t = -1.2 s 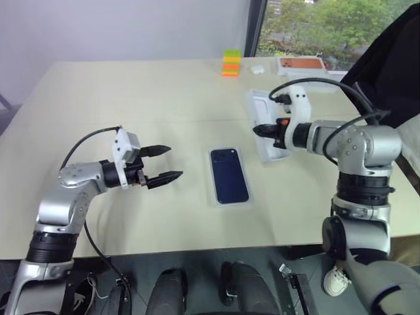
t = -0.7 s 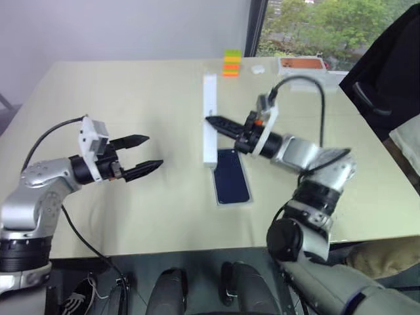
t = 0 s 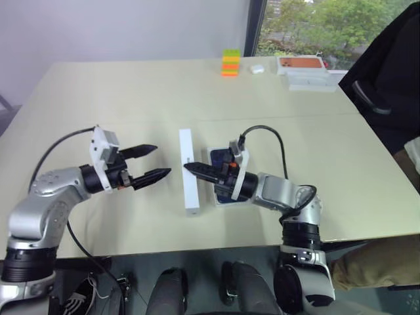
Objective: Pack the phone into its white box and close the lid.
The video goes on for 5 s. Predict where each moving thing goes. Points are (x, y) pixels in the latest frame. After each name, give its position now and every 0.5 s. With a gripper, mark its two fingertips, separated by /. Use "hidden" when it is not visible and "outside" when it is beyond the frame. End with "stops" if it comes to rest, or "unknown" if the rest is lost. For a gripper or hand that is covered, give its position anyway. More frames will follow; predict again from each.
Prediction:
white box lid with blue phone picture: (189, 172) (193, 174) (204, 173) (215, 170) (223, 174) (224, 175) (228, 174) (233, 174) stops
left gripper: (157, 147)/(171, 169) (183, 170)/(184, 171) (195, 169)/(196, 170) (207, 169)/(208, 171) (218, 168)/(219, 169) (187, 180)/(188, 181) (208, 184)/(209, 185) (213, 178)/(213, 180) (214, 174)/(214, 175) (215, 168)/(215, 170) (208, 174)/(208, 175)
right gripper: (183, 165)/(188, 169) (187, 167)/(191, 170) (207, 153)/(211, 156) (230, 137)/(234, 140) (247, 156)/(260, 150) (249, 157)/(249, 157) (248, 167)/(249, 167) (250, 166)/(250, 167) (251, 164)/(251, 165) (252, 162)/(252, 163) (250, 147)/(251, 148)

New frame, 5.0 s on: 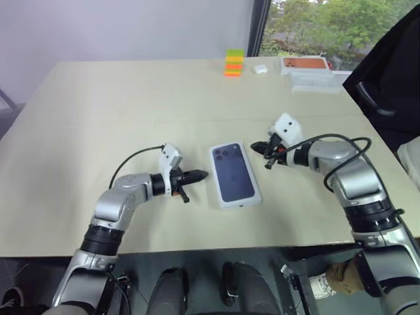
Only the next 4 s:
left gripper: (208, 173)/(208, 174) (214, 179)/(214, 180) (219, 176)/(219, 177) (219, 175)/(219, 176) (217, 164)/(217, 166) (221, 153)/(221, 154) (222, 178)/(222, 180) (199, 173)/(202, 178) (150, 163)/(163, 180)
right gripper: (250, 146)/(251, 146) (251, 162)/(252, 163) (255, 167)/(256, 168) (257, 168)/(257, 169) (253, 159)/(254, 160) (246, 150)/(247, 151) (245, 173)/(245, 175) (252, 172)/(256, 166) (270, 175)/(280, 150)

